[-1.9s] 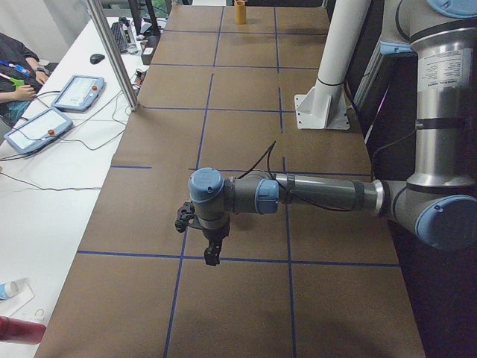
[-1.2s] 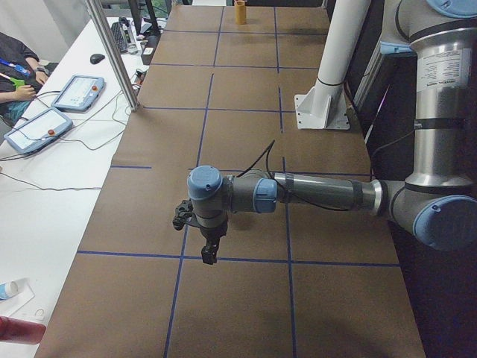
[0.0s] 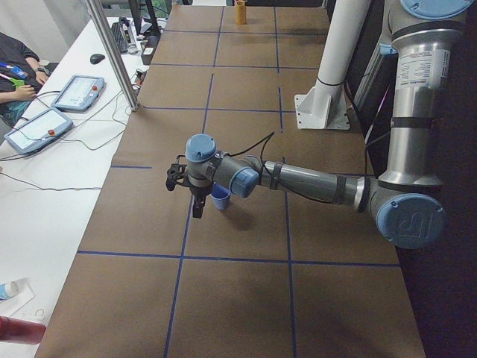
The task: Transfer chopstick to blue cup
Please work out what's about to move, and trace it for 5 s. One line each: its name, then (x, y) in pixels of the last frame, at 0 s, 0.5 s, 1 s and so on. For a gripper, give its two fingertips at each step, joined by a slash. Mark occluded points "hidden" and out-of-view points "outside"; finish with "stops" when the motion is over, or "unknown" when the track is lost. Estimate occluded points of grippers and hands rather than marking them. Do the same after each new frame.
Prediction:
blue cup: (221, 197) (221, 197) (221, 197) (221, 197) (220, 195) (220, 191) (215, 154) (219, 122) (227, 101) (230, 101) (233, 101)
robot's left gripper: (199, 216)/(204, 194) (212, 206)/(215, 186) (218, 211)/(221, 191) (220, 212)/(222, 194) (220, 203)/(220, 199) (218, 197)/(218, 196) (210, 163)/(210, 162) (219, 121)/(219, 120) (227, 101)/(227, 100) (231, 102)/(231, 101) (232, 104)/(232, 102)

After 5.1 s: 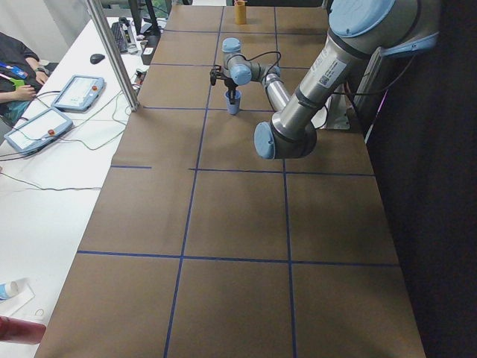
robot's left gripper: (232, 104)/(232, 102) (230, 106)/(230, 97) (213, 121)/(217, 107) (185, 161)/(194, 144) (183, 221)/(192, 198) (203, 251)/(210, 225) (203, 248)/(210, 223) (203, 245)/(211, 220) stops
robot's right gripper: (247, 5)/outside (247, 5)/outside (245, 5)/(244, 0) (244, 5)/outside (244, 4)/outside (243, 1)/outside outside (232, 0)/outside (232, 1)/outside (233, 0)/outside outside

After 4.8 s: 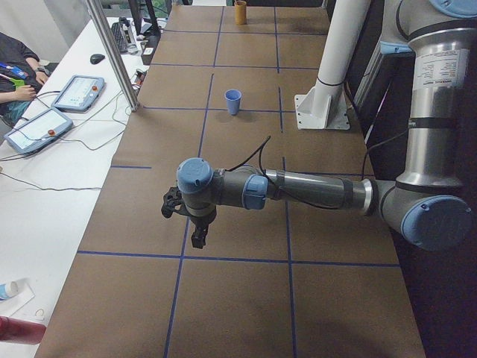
pink chopstick: hidden hidden hidden hidden hidden (224, 14) (222, 40) (219, 62) (219, 73) (220, 80) (220, 84)
robot's left gripper: (203, 244)/(210, 218) (202, 243)/(210, 218) (202, 243)/(210, 217) (202, 242)/(210, 216) (202, 242)/(210, 216) (208, 250)/(214, 224) (211, 253)/(218, 227) stops
robot's right gripper: outside outside outside outside outside (213, 8)/(213, 7) (212, 34)/(212, 34) (207, 53)/(208, 52) (207, 67)/(207, 66) (208, 74)/(208, 74) (210, 77)/(211, 76)

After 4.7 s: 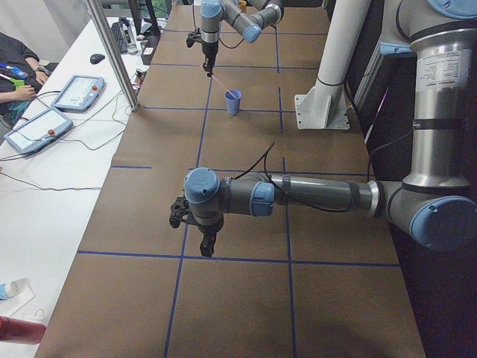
robot's right gripper: (209, 75)/(209, 74) (211, 78)/(212, 77) (211, 80)/(213, 76) (210, 81)/(215, 71) (206, 72)/(210, 62) (198, 45)/(200, 38) (208, 22)/(206, 15) (228, 4)/outside outside stops

